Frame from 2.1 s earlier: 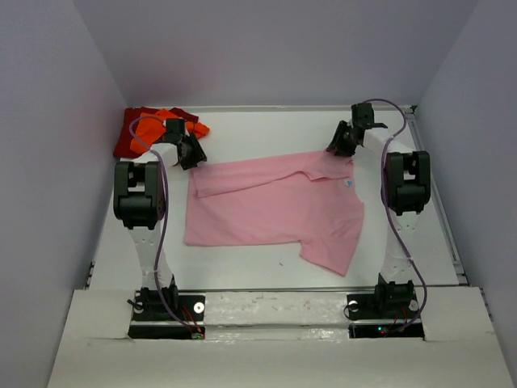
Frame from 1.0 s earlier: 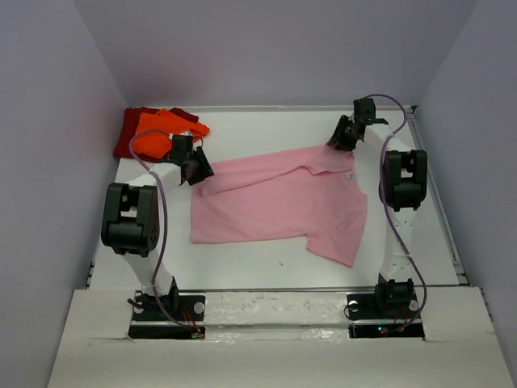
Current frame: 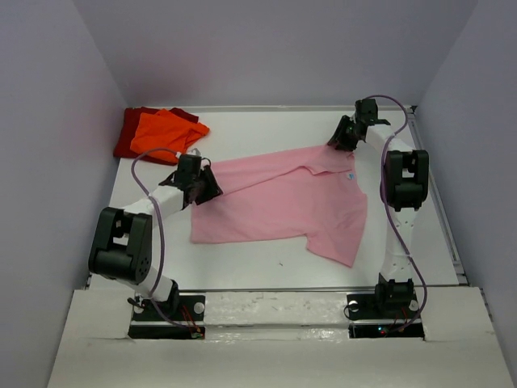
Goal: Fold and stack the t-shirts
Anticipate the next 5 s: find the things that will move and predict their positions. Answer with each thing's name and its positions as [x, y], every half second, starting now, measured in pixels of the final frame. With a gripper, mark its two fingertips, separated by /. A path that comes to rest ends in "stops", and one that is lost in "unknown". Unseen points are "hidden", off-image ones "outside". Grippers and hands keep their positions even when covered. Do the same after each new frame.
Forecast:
pink t-shirt: [283, 200] [283, 200] [280, 200] [277, 195] [283, 187] [288, 185] stops
robot's left gripper: [211, 196]/[221, 191] [201, 157]/[211, 153] [203, 170]/[212, 166] [198, 161]/[207, 157] [207, 152]/[216, 148] [214, 150]/[222, 146] [209, 119]/[219, 115] [223, 190]/[234, 187] [222, 188]/[233, 186] [224, 188]/[235, 185] [227, 188]/[238, 186]
robot's right gripper: [329, 144]/[337, 148] [330, 145]/[337, 149] [330, 145]/[337, 149] [332, 139]/[339, 144] [343, 134]/[350, 138] [354, 129]/[361, 135] [362, 113]/[371, 118] [337, 216]/[345, 220] [313, 236]/[324, 236] [318, 229]/[331, 229] [338, 250]/[350, 257]

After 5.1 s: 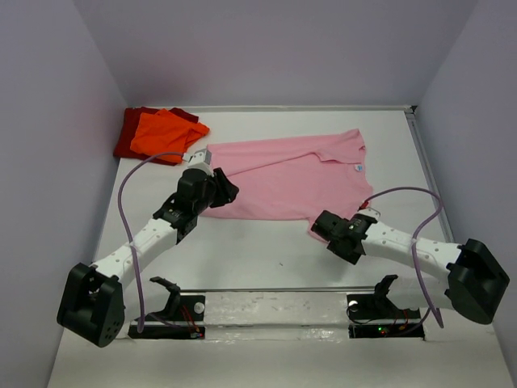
pink t-shirt: [289, 184] [289, 184] [289, 184] [289, 184] [288, 182] [288, 181] [287, 180] [287, 175] [287, 167] [288, 163] [287, 161]
robot's left gripper: [227, 190]/[238, 188] [229, 191]/[240, 189] [229, 190]/[240, 188] [227, 191]/[239, 189] [201, 211]/[213, 204] [196, 218]/[209, 209] [203, 214]/[203, 214] [201, 201]/[201, 201] [206, 187]/[206, 187] [209, 160]/[209, 160] [211, 145]/[211, 145]
robot's right gripper: [339, 248]/[350, 255] [347, 243]/[358, 250] [339, 245]/[350, 251] [341, 246]/[341, 246] [335, 229]/[335, 229] [333, 225]/[333, 225] [334, 228]/[334, 228] [353, 194]/[353, 194] [352, 159]/[352, 159] [363, 145]/[363, 145] [356, 136]/[356, 136]

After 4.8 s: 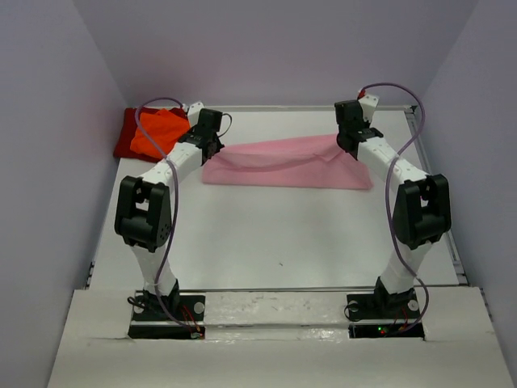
robot's left gripper: [211, 147]/[211, 147] [203, 150]/[209, 147] [199, 140]/[220, 131] stops
robot's right gripper: [357, 137]/[357, 137] [354, 140]/[355, 140] [341, 133]/[353, 136] [317, 150]/[328, 151] [317, 154]/[319, 155] [313, 137]/[319, 137] [314, 145]/[320, 145] [309, 156]/[316, 157] [309, 165]/[315, 165] [309, 155]/[315, 156] [314, 144]/[320, 144]

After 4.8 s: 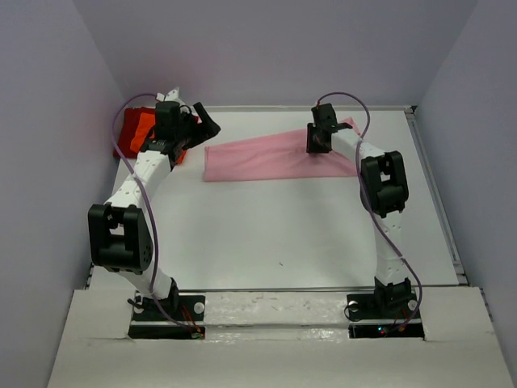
pink t-shirt: [287, 154] [287, 150] [284, 146] [257, 156] [250, 164] [275, 165] [291, 162] [292, 162] [290, 164] [286, 166] [286, 185]
robot's left gripper: [201, 137]/[219, 128] [199, 136]/[218, 127] [198, 136]/[217, 127] [197, 136]/[216, 127] [197, 136]/[215, 127] [199, 137]/[217, 128] [235, 170]/[251, 162] [234, 171]/[251, 165] [233, 173]/[251, 168] [238, 193]/[257, 188] [266, 226]/[283, 223]
robot's right gripper: [311, 151]/[318, 151] [313, 137]/[320, 137] [305, 128]/[315, 128] [276, 141]/[291, 139] [248, 158]/[262, 155] [298, 157]/[314, 157] [298, 158]/[314, 158] [323, 136]/[343, 137] [337, 160]/[355, 164] [320, 147]/[336, 151] [302, 142]/[315, 146]

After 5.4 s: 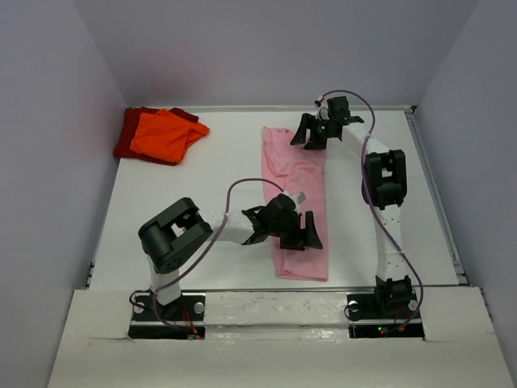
pink t-shirt: [296, 203] [299, 208] [300, 208] [300, 207] [298, 203] [296, 199] [286, 187] [280, 182] stops
robot's left gripper: [305, 248]/[323, 247] [322, 217]/[342, 218] [285, 167]/[305, 166] [289, 161]/[307, 158] [281, 158]/[297, 154] [276, 148]/[293, 142] [257, 136]/[274, 129] [260, 139]/[279, 133] [247, 178]/[267, 172] [263, 238]/[282, 233] [275, 260]/[294, 255]
robot's right gripper: [291, 144]/[303, 148] [290, 134]/[304, 137] [310, 152]/[325, 156] [302, 201]/[317, 201] [307, 208]/[322, 208] [307, 208]/[322, 209] [306, 213]/[321, 214] [307, 216]/[323, 218] [314, 214]/[331, 216] [316, 216]/[332, 219] [314, 221]/[329, 224]

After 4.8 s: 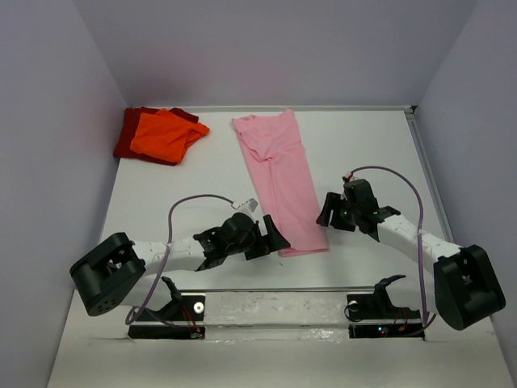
robot's left gripper: [270, 250]/[289, 244] [278, 260]/[298, 254] [278, 254]/[297, 245] [282, 250]/[301, 240] [282, 249]/[296, 242] [283, 249]/[295, 243] [284, 249]/[290, 246] [287, 248]/[287, 248] [286, 248]/[286, 248] [282, 248]/[282, 248] [281, 249]/[281, 249]
robot's right gripper: [316, 222]/[331, 224] [314, 223]/[329, 226] [319, 232]/[333, 237] [316, 237]/[327, 242] [318, 244]/[326, 247] [316, 247]/[328, 252] [316, 244]/[328, 248] [318, 237]/[331, 242] [320, 240]/[327, 242] [313, 246]/[323, 249] [317, 249]/[317, 249]

